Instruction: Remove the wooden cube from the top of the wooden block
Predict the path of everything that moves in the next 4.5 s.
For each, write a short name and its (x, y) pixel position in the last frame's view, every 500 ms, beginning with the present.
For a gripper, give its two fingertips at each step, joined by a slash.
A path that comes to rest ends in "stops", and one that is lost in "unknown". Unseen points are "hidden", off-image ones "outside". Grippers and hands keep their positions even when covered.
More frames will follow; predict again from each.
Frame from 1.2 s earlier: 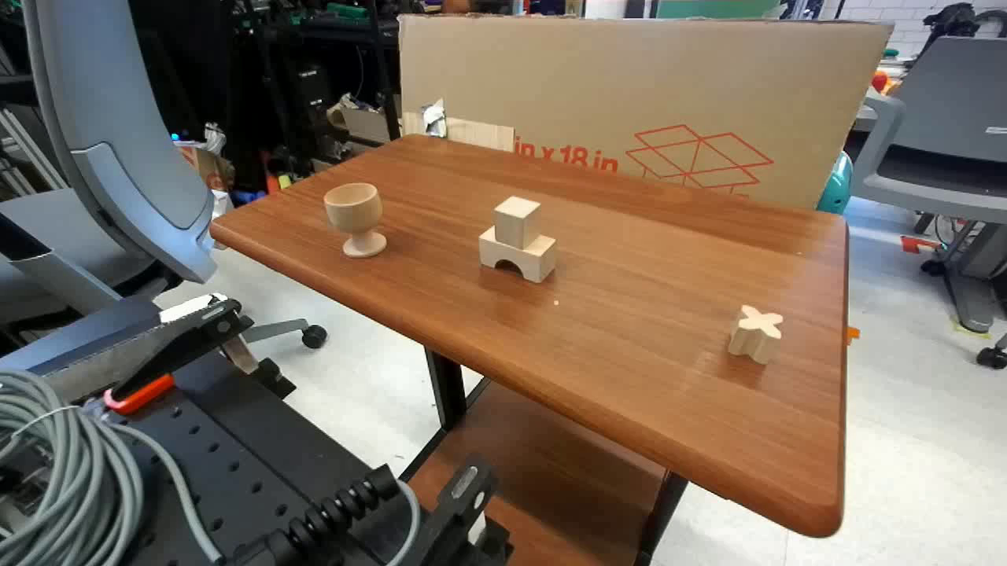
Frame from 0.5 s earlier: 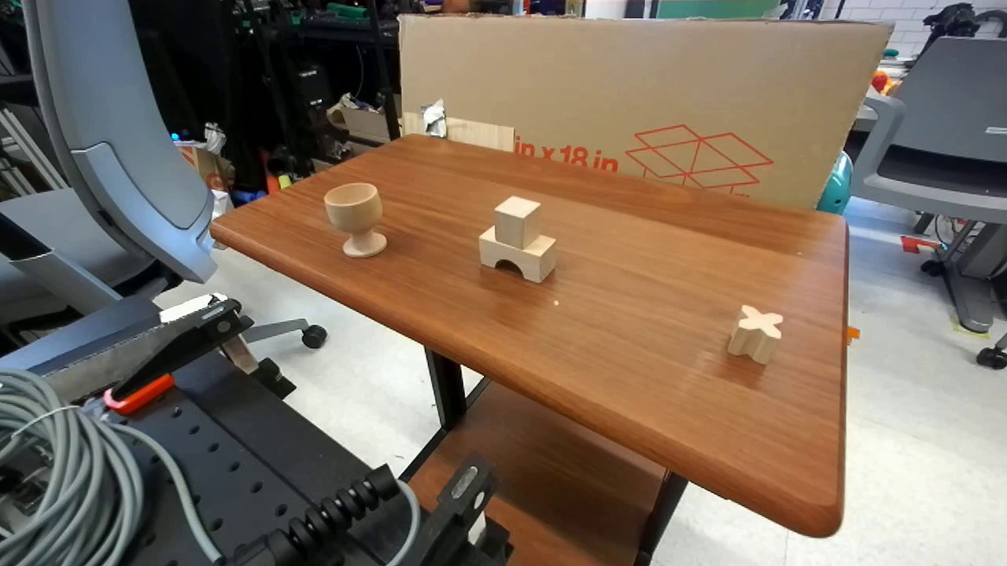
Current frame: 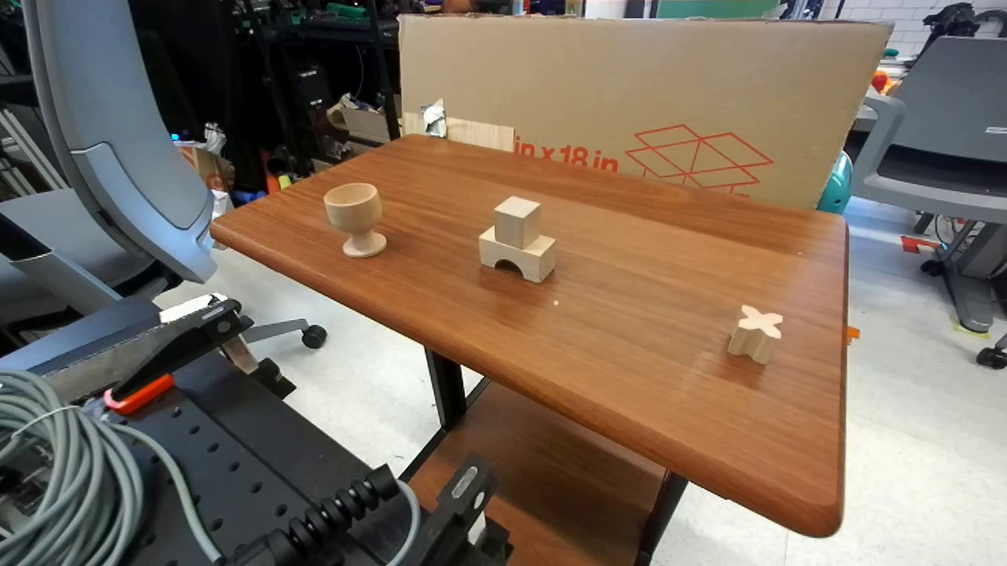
wooden cube: (518, 222) (518, 222) (518, 222) (518, 222) (518, 222) (512, 211) (541, 177) (599, 157) (626, 219) (621, 231)
gripper: outside (535, 126)/(417, 114) (550, 183)/(447, 163) (562, 209)/(467, 187) (562, 230)/(477, 208) (524, 233)/(492, 225) (544, 175)/(514, 170) (618, 163)/(585, 158) (638, 249)/(607, 240) (634, 242)/(578, 227)

